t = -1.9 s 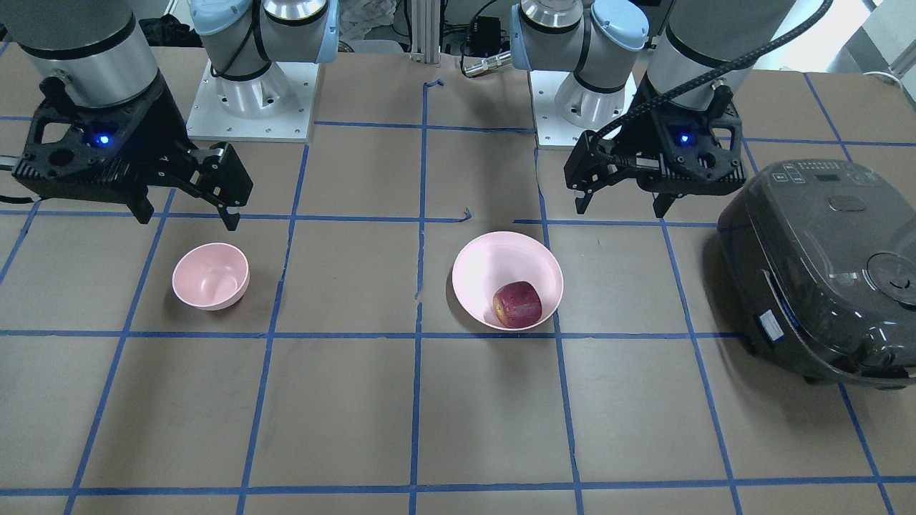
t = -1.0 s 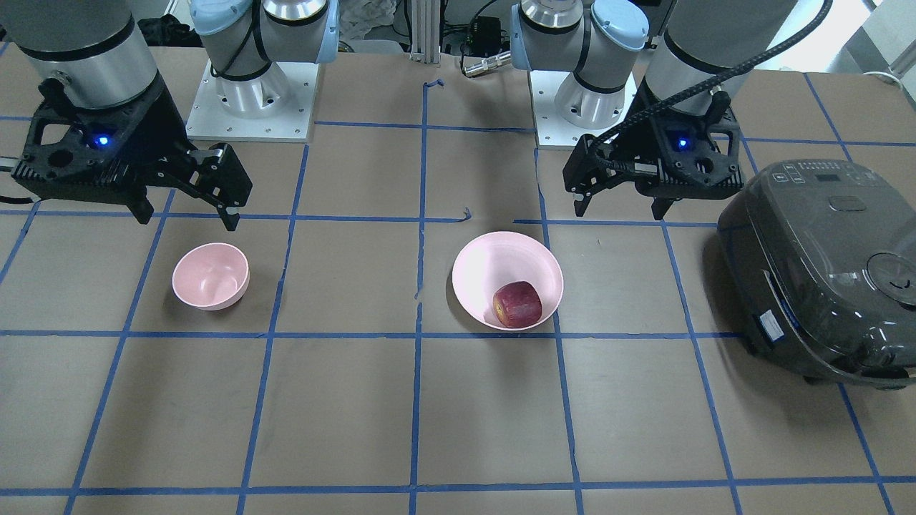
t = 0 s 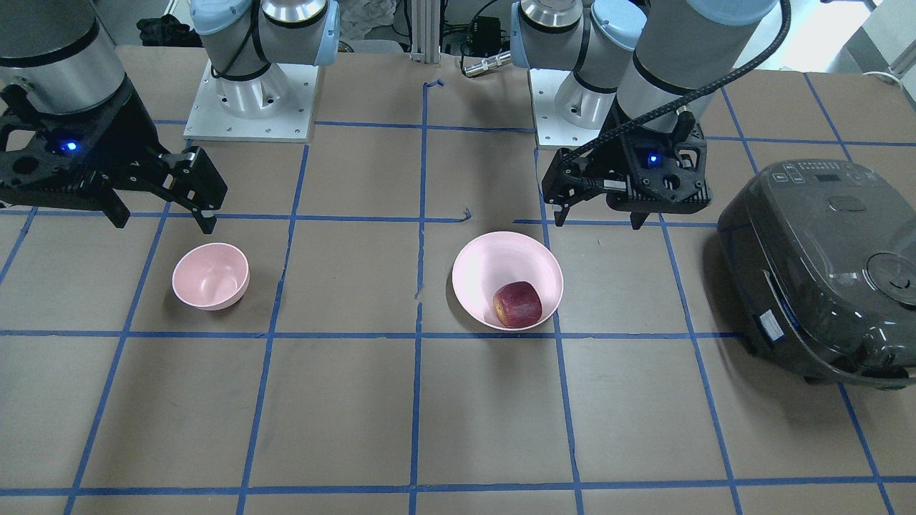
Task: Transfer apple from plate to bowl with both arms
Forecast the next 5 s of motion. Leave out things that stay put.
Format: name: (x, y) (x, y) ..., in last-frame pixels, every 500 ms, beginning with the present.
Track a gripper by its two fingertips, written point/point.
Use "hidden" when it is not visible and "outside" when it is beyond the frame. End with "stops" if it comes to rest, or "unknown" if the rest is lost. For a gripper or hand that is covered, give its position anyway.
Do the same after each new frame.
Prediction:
red apple: (518, 303) (518, 303) (518, 303) (518, 303) (518, 303) (517, 305) (515, 311) (513, 317) stops
small pink bowl: (210, 276) (210, 276) (210, 276) (210, 276) (210, 276) (210, 276) (210, 276) (210, 276) (208, 276) (244, 279) (294, 284)
robot's left gripper: (624, 225)/(556, 223) (596, 257)/(533, 258) (573, 288)/(518, 294) (550, 300)/(500, 310) (539, 304)/(492, 316) (530, 304)/(494, 312) (523, 309)/(488, 313) (524, 318)/(485, 321) stops
robot's right gripper: (208, 227)/(129, 221) (209, 226)/(130, 220) (208, 226)/(130, 220) (197, 231)/(119, 226) (155, 244)/(80, 245) (158, 266)/(99, 268) (192, 267)/(147, 268) (196, 273)/(175, 273) (181, 277)/(178, 277) (227, 285)/(224, 285) (305, 290)/(303, 290)

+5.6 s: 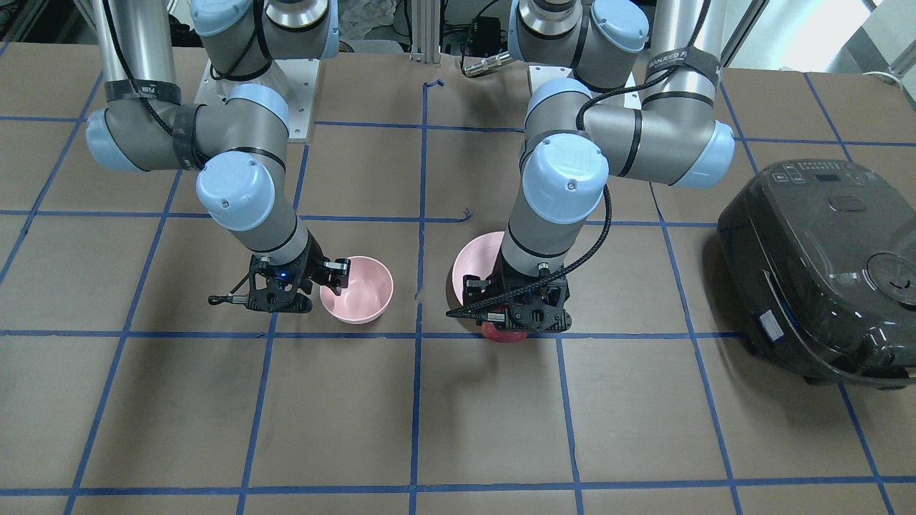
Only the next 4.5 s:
red apple: (505, 322) (458, 307) (410, 292) (387, 290) (369, 291) stops
robot's left gripper: (519, 320)/(479, 320) (489, 311)/(449, 312) (429, 289)/(389, 292) (384, 290)/(345, 293) (375, 289)/(337, 292) (382, 287)/(336, 290) (387, 286)/(334, 288) (469, 302)/(410, 294) (589, 260)/(524, 250) (648, 228)/(577, 221)
robot's right gripper: (335, 289)/(311, 288) (270, 296)/(211, 293) (205, 268)/(130, 262) (209, 234)/(126, 225) (219, 236)/(137, 227) stops

